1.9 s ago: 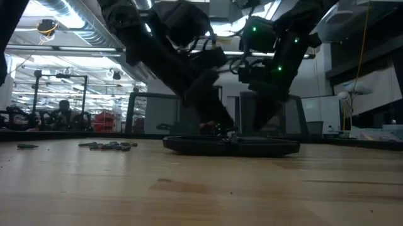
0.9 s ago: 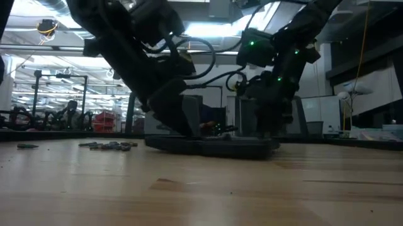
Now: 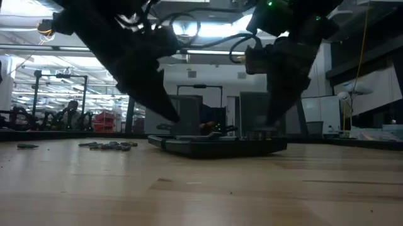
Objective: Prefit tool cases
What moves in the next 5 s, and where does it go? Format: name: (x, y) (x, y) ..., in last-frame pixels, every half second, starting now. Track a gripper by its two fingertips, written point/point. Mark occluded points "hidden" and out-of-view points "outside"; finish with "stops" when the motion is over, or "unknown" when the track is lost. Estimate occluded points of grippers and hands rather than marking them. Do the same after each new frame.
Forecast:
black plastic tool case: (217, 146) (220, 146) (228, 146) (236, 145) stops
robot's left gripper: (177, 117)/(177, 117) (163, 152)/(163, 152) (179, 149)/(179, 149) (182, 111)/(182, 111) (220, 125)/(220, 125) (219, 135)/(219, 135) (218, 136)/(218, 136) (216, 146)/(216, 146) (216, 142)/(216, 142) (218, 140)/(218, 140) (222, 136)/(222, 136)
robot's right gripper: (267, 122)/(267, 122) (264, 123)/(264, 123) (265, 120)/(265, 120) (275, 111)/(275, 111) (276, 111)/(269, 115) (275, 131)/(271, 133) (276, 143)/(273, 144) (267, 129)/(267, 129) (285, 118)/(285, 118) (279, 126)/(279, 126) (267, 111)/(264, 113)

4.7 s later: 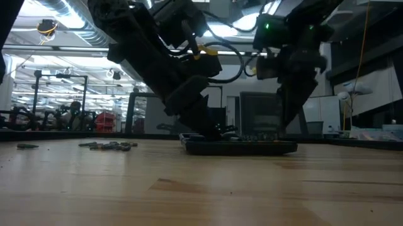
black plastic tool case: (238, 145) (238, 145) (238, 145) (238, 145) (238, 146) (237, 146) (237, 146) (237, 146) (246, 146) (255, 146) (260, 146)
small metal screwdriver bit: (265, 137) (266, 136) (266, 136) (265, 136) (263, 136) (262, 136) (262, 136) (262, 136) (271, 136) (282, 136) (291, 137)
robot's left gripper: (218, 140)/(218, 140) (223, 135)/(223, 135) (224, 135)/(224, 135) (224, 141)/(224, 141) (222, 139)/(222, 139) (220, 123)/(220, 123) (213, 110)/(213, 110) (176, 129)/(176, 129) (176, 152)/(176, 152) (198, 136)/(198, 136) (232, 106)/(232, 106)
robot's right gripper: (287, 119)/(284, 124) (269, 116)/(266, 118) (271, 137)/(267, 137) (270, 136)/(270, 136) (269, 121)/(269, 121) (279, 124)/(279, 124) (259, 105)/(258, 115) (260, 105)/(258, 110) (282, 118)/(281, 121) (287, 119)/(284, 122) (306, 112)/(301, 116)

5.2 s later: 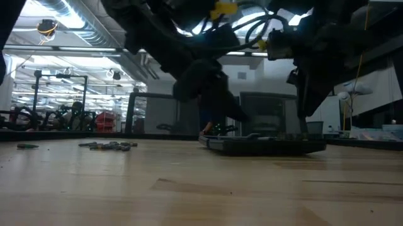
robot's left gripper: (244, 116)/(244, 116) (246, 141)/(246, 141) (246, 141)/(246, 141) (240, 147)/(240, 147) (241, 145)/(241, 145) (241, 144)/(241, 144) (247, 139)/(247, 139) stops
robot's right gripper: (303, 113)/(299, 116) (310, 124)/(306, 126) (303, 140)/(300, 141) (307, 123)/(306, 124) (303, 132)/(304, 133) (302, 111)/(298, 118) (300, 133)/(296, 135) (300, 139)/(299, 139) (288, 113)/(288, 113) (303, 128)/(303, 128) (298, 115)/(296, 121)

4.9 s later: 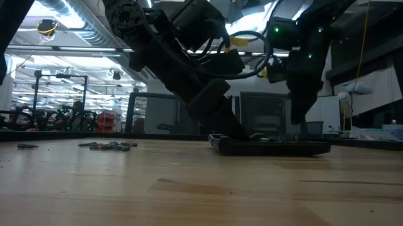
black plastic tool case: (269, 146) (269, 146) (270, 146) (271, 146) (272, 146) (272, 146) (272, 146) (272, 146) (271, 144) (266, 135) (266, 140)
small metal screwdriver bit: (294, 137) (294, 137) (294, 137) (294, 137) (294, 137) (294, 137) (294, 137) (294, 137) (292, 134) (286, 120) (288, 129)
robot's right gripper: (292, 121)/(294, 124) (298, 121)/(293, 123) (298, 132)/(293, 133) (296, 143)/(295, 143) (286, 115)/(286, 115) (301, 131)/(302, 132) (310, 122)/(307, 128) (296, 135)/(292, 137) (291, 143)/(291, 143) (287, 119)/(287, 119) (284, 125)/(284, 125)

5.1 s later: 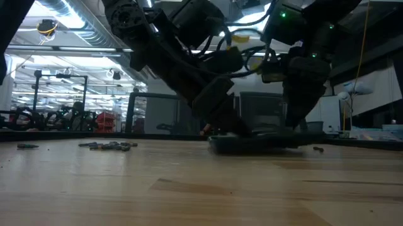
black plastic tool case: (266, 141) (249, 145) (248, 145) (247, 145) (247, 145) (253, 145) (259, 145) stops
small metal screwdriver bit: (288, 131) hidden hidden hidden (317, 145) (326, 148) stops
robot's left gripper: (248, 134)/(248, 134) (261, 117)/(261, 117) (254, 138)/(254, 138) (241, 99)/(241, 99) (222, 141)/(222, 141) (222, 148)/(222, 148) (233, 141)/(233, 141) (239, 146)/(239, 146) stops
robot's right gripper: (283, 129)/(283, 129) (276, 133)/(276, 133) (264, 106)/(264, 106) (311, 126)/(311, 126) (292, 122)/(297, 124) (289, 96)/(288, 106) (284, 124)/(282, 128) (281, 134)/(280, 136) (284, 137)/(283, 137) (282, 116)/(282, 116) (299, 131)/(302, 132)

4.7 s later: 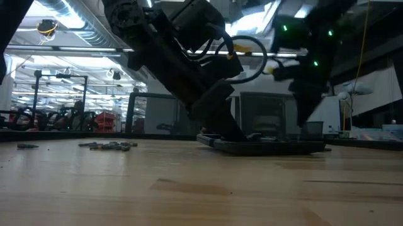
robot's right gripper: (297, 125)/(298, 124) (295, 123)/(299, 128) (296, 119)/(293, 122) (294, 143)/(292, 143) (282, 124)/(282, 124) (299, 123)/(299, 123) (278, 115)/(282, 121) (281, 117)/(277, 119) (282, 140)/(277, 140) (275, 135)/(275, 135) (300, 128)/(300, 128)

